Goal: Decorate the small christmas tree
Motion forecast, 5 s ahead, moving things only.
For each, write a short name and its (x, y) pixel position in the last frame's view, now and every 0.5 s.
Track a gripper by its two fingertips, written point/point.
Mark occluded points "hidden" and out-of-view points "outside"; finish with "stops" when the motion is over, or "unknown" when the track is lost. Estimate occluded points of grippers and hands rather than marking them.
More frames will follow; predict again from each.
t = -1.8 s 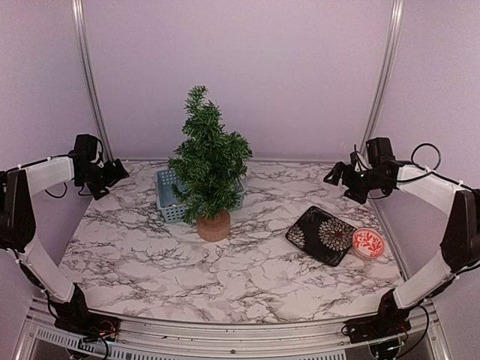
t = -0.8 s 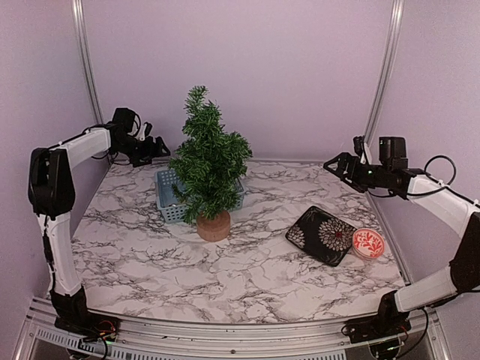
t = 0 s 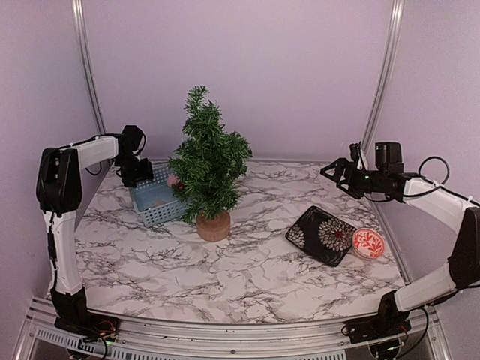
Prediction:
blue plastic basket of ornaments: (173, 193) (132, 197) (118, 202) (109, 205) stops
small green christmas tree: (209, 168) (209, 168) (209, 168) (209, 168) (209, 168) (210, 168) (217, 168) (225, 171) (233, 174) (239, 176) (239, 176)
thin wire string lights: hidden (124, 205) (111, 209) (103, 211) stops
robot's left gripper: (136, 186)/(151, 181) (95, 210)/(112, 206) (81, 208)/(100, 199) (140, 193)/(154, 185) (169, 214)/(176, 209) (189, 222)/(197, 218) (198, 214)/(205, 210) (207, 212)/(213, 207) (218, 220)/(222, 218) (215, 220)/(220, 217) (147, 176)/(158, 169)
robot's right gripper: (321, 172)/(337, 185) (319, 177)/(334, 189) (317, 172)/(332, 184) (324, 109)/(336, 131) (307, 86)/(316, 114) (301, 80)/(307, 109) (302, 80)/(306, 108) (301, 98)/(307, 124) (307, 104)/(315, 128) (320, 117)/(334, 138) (340, 142)/(362, 154)

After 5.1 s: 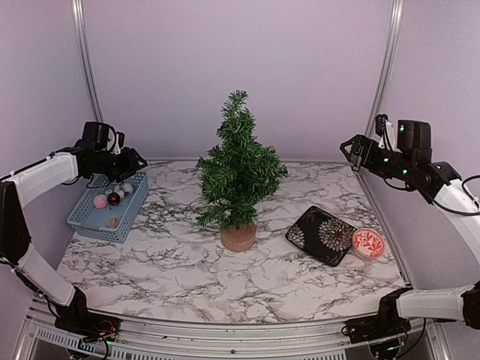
thin wire string lights: (103, 211) (103, 211) (103, 211) (99, 182) (101, 147) (110, 133) (119, 119) (113, 120) (106, 121) (102, 124) (103, 130)
robot's left gripper: (135, 172)/(146, 165) (91, 195)/(102, 185) (95, 204)/(104, 196) (101, 184)/(101, 184) (92, 123)/(92, 123) (105, 78)/(105, 78) (88, 30)/(88, 30) (86, 34)/(86, 34) (85, 32)/(85, 32) (80, 26)/(80, 26) (81, 26)/(81, 26)
robot's right gripper: (341, 146)/(364, 158) (340, 153)/(364, 162) (339, 153)/(361, 164) (338, 152)/(360, 163) (334, 143)/(354, 154) (335, 132)/(350, 140) (335, 127)/(344, 129) (304, 151)/(310, 143) (227, 200)/(238, 176) (180, 216)/(193, 184) (153, 219)/(170, 183)

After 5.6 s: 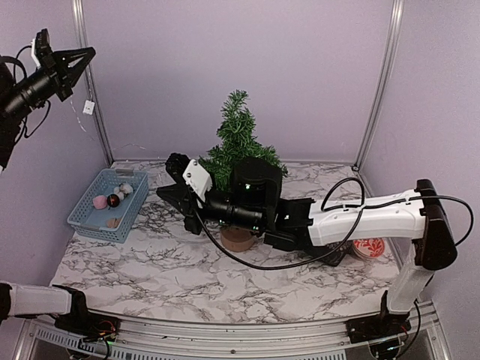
thin wire string lights: (105, 137) (150, 193) (153, 213) (158, 226) (165, 233) (173, 238) (180, 240) (197, 223) (201, 216) (200, 221) (199, 230)
robot's left gripper: (94, 51)/(94, 51) (128, 156)/(128, 156) (141, 205)/(144, 202) (125, 188)/(136, 189) (157, 201)/(158, 218) (196, 228)/(198, 252) (201, 236)/(201, 236) (194, 220)/(194, 220) (183, 210)/(183, 210) (194, 211)/(197, 229) (192, 223)/(195, 245)
robot's right gripper: (158, 193)/(158, 193) (175, 202)/(175, 202) (190, 225)/(190, 225) (202, 239)/(202, 239) (199, 243)/(199, 243) (202, 248)/(202, 248) (209, 245)/(209, 245) (226, 240)/(226, 240) (239, 240)/(239, 240) (231, 247)/(231, 247) (229, 247)/(229, 246)

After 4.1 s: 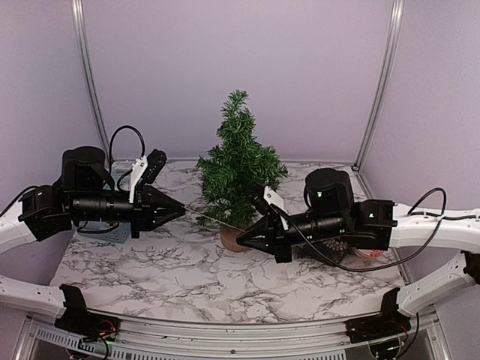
thin wire string lights: (201, 215) (200, 224) (199, 232) (211, 231) (217, 215) (217, 190) (216, 181) (213, 176) (216, 181) (220, 188) (222, 196)
robot's left gripper: (183, 208)/(185, 211) (198, 218)/(200, 237) (199, 225)/(202, 246) (216, 242)/(216, 242) (210, 214)/(210, 214) (211, 200)/(211, 200) (209, 195)/(209, 195) (204, 189)/(204, 189) (214, 198)/(214, 198) (219, 204)/(219, 204) (208, 193)/(208, 193)
robot's right gripper: (238, 241)/(238, 241) (229, 246)/(229, 246) (226, 246)/(226, 246) (223, 249)/(223, 245) (246, 249)/(248, 227) (260, 221)/(255, 210) (267, 209)/(253, 205) (279, 218)/(265, 215) (266, 231)/(262, 230) (254, 232)/(254, 233) (258, 240)/(258, 240)

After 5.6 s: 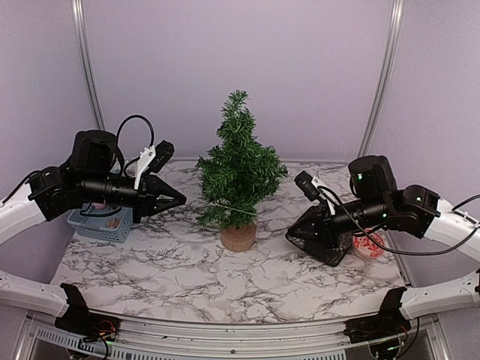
thin wire string lights: (217, 205) (209, 155) (204, 115) (209, 126) (225, 129) (226, 135) (208, 125) (204, 128) (204, 138) (203, 165) (202, 196)
robot's left gripper: (184, 200)/(184, 200) (189, 153)/(189, 153) (210, 111)/(210, 111) (213, 121)/(213, 121) (223, 128)/(223, 128) (236, 166)/(236, 166) (205, 129)/(205, 129) (204, 125)/(204, 125) (204, 141)/(204, 141) (210, 156)/(210, 156) (230, 176)/(230, 176)
robot's right gripper: (289, 232)/(289, 232) (274, 169)/(274, 168) (253, 119)/(253, 119) (256, 129)/(257, 129) (264, 94)/(264, 94) (262, 74)/(262, 74) (263, 91)/(263, 91) (252, 113)/(253, 113) (256, 126)/(257, 126) (252, 142)/(252, 142) (246, 145)/(246, 145)

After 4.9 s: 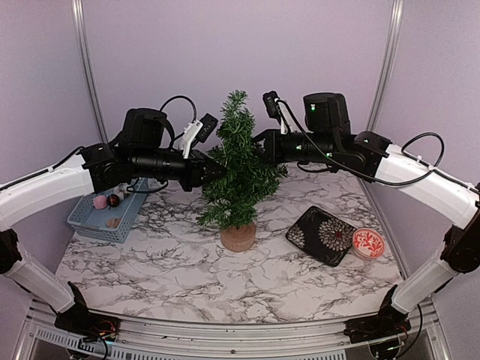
thin wire string lights: (203, 195) (202, 205) (201, 216) (194, 214) (188, 217) (184, 226) (184, 228) (179, 202) (172, 173) (171, 181) (173, 191)
robot's left gripper: (226, 172)/(226, 172) (237, 187)/(237, 187) (235, 185)/(235, 185) (223, 170)/(229, 176) (194, 172)/(203, 181) (164, 238)/(173, 247) (181, 254)/(188, 264) (187, 258)/(187, 258) (163, 203)/(163, 203) (165, 215)/(165, 215) (165, 217)/(165, 217)
robot's right gripper: (246, 145)/(247, 145) (246, 163)/(246, 163) (243, 162)/(246, 162) (252, 150)/(265, 149) (269, 147)/(286, 145) (267, 153)/(281, 144) (251, 148)/(264, 135) (247, 134)/(259, 118) (232, 134)/(242, 110) (197, 137)/(206, 112) (171, 157)/(180, 136)

